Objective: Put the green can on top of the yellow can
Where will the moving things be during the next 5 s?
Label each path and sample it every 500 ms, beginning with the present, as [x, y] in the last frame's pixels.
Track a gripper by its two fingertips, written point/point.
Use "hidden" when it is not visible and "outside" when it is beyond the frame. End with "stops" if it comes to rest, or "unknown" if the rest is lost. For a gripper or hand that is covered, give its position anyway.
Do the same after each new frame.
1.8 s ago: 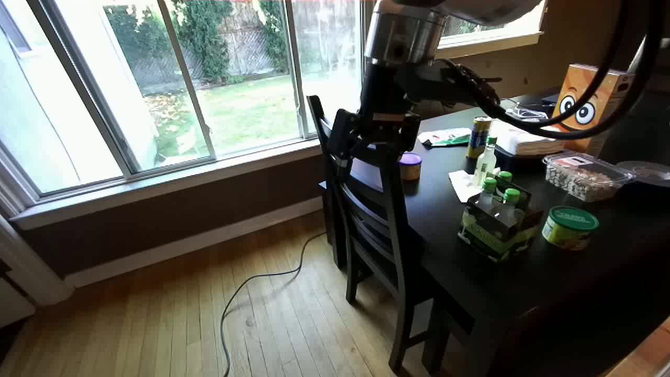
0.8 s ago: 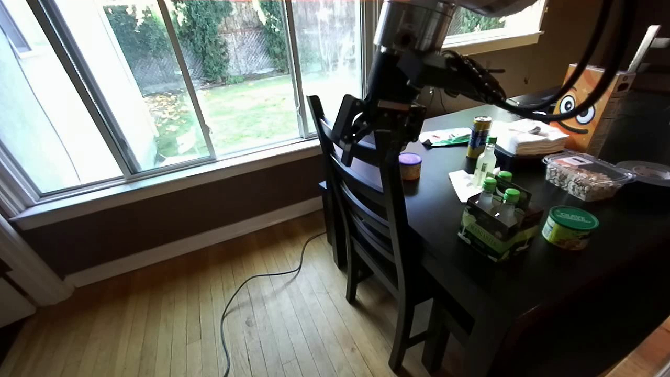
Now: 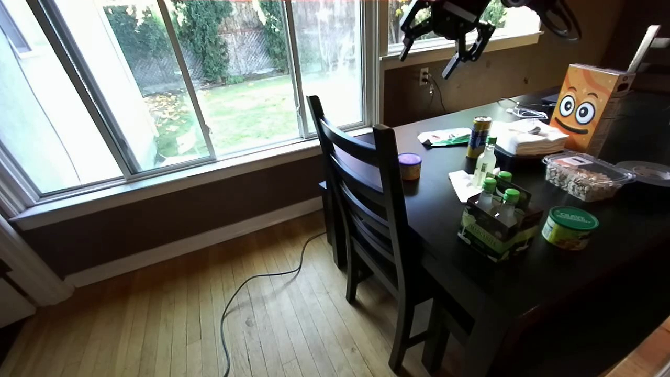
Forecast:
gripper: [444, 77]/[404, 61] [459, 74]/[420, 65] [478, 104]/[437, 103] [511, 129]/[470, 130] [518, 168]/[482, 168] [532, 183]/[495, 183] [546, 186]/[508, 189] [568, 200]/[531, 207] [569, 210]/[535, 218] [575, 216]/[543, 224] [584, 221]/[552, 229]

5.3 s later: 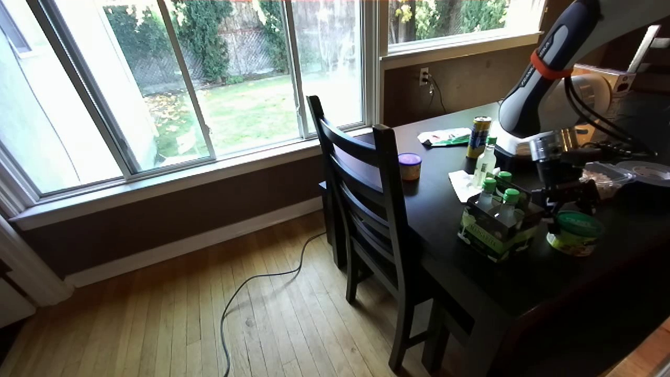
green can: [575, 234] [579, 238] [572, 223] [560, 190] [521, 149] [496, 117] [487, 111] [474, 106] [459, 108] [455, 111] [448, 115]
gripper: [590, 225]/[558, 233] [595, 232]/[564, 238] [592, 219]/[555, 220] [582, 189]/[543, 185] [544, 151]/[504, 143] [513, 116]/[475, 108] [513, 116]/[474, 108] [496, 102]/[457, 98] [480, 108]/[445, 107] [472, 109]/[439, 110] [465, 113]/[434, 113]

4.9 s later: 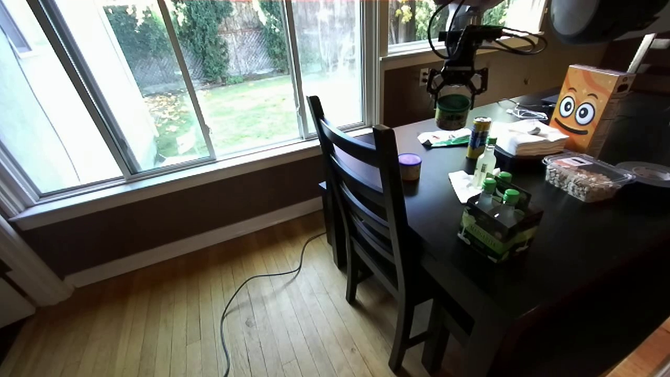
green can: [452, 112] [438, 124] [432, 134] [423, 135] [415, 130] [413, 133] [411, 143] [410, 148] stops
gripper: [470, 110]/[438, 110] [456, 123]/[425, 122] [449, 134]/[419, 132] [440, 137]/[412, 131] [429, 134]/[407, 126] [428, 134]/[407, 125] [423, 146]/[404, 137] [420, 153]/[403, 143] stops

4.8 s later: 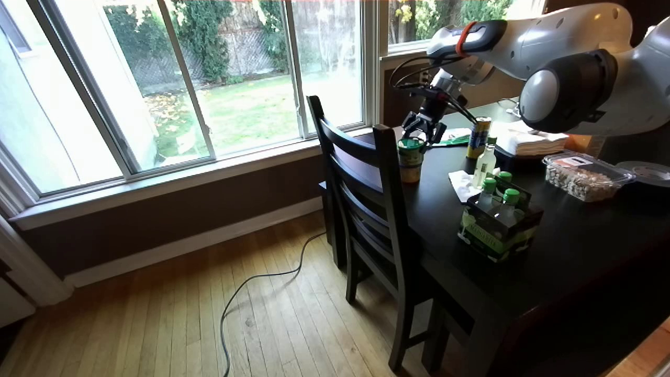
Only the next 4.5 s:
gripper: [422, 154]/[404, 145] [423, 155]/[405, 146] [423, 155]/[405, 146] [422, 154]/[404, 146] [422, 156]/[404, 147] [421, 156]/[404, 146] [422, 154]/[406, 144] [432, 152]/[416, 142] [448, 128]/[426, 122] [462, 119]/[433, 118]

